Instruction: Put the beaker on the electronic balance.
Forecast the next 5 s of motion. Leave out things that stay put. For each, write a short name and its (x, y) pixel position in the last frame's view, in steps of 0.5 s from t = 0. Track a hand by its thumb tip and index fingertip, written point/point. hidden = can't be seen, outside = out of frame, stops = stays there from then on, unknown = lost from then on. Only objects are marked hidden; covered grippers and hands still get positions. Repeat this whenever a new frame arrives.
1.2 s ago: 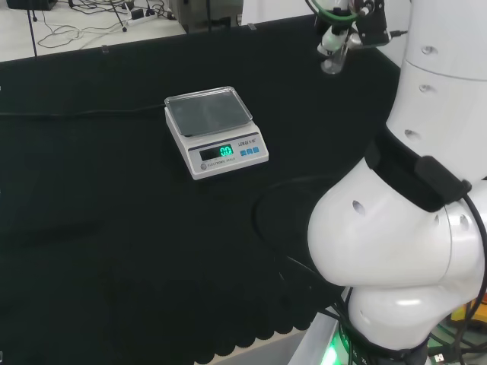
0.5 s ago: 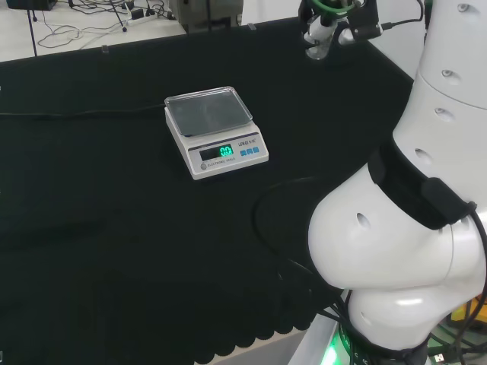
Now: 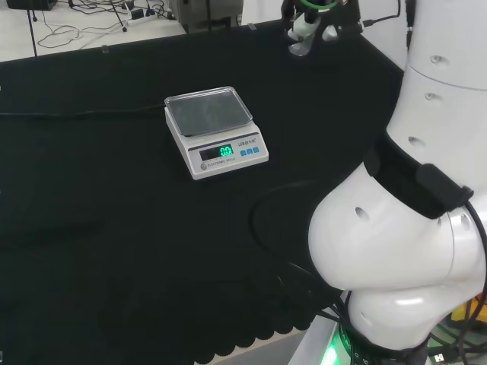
clear glass beaker: (304, 36) (275, 44) (259, 58) (244, 72) (237, 83) (227, 88) (215, 92) (212, 99) (214, 102) stops
five-fingered robot hand: (289, 40)/(295, 25) (259, 49)/(265, 33) (246, 62)/(249, 47) (232, 75)/(234, 61) (225, 87)/(226, 73) (216, 92)/(216, 78) (204, 96)/(204, 82) (201, 101)/(200, 88) (201, 106)/(198, 91) (196, 116)/(189, 94) (190, 105)/(182, 80)

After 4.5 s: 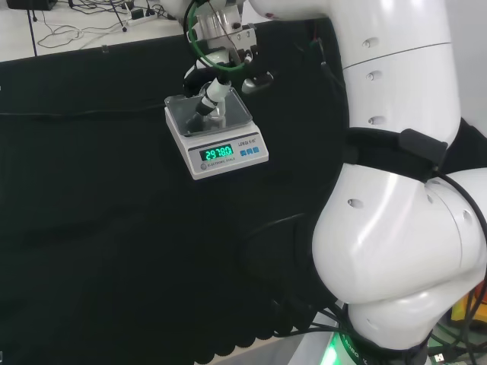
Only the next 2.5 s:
five-fingered robot hand: (196, 116)/(189, 94) (190, 105)/(182, 80) (187, 94)/(179, 67) (197, 81)/(190, 53) (228, 62)/(224, 32) (263, 62)/(263, 33)

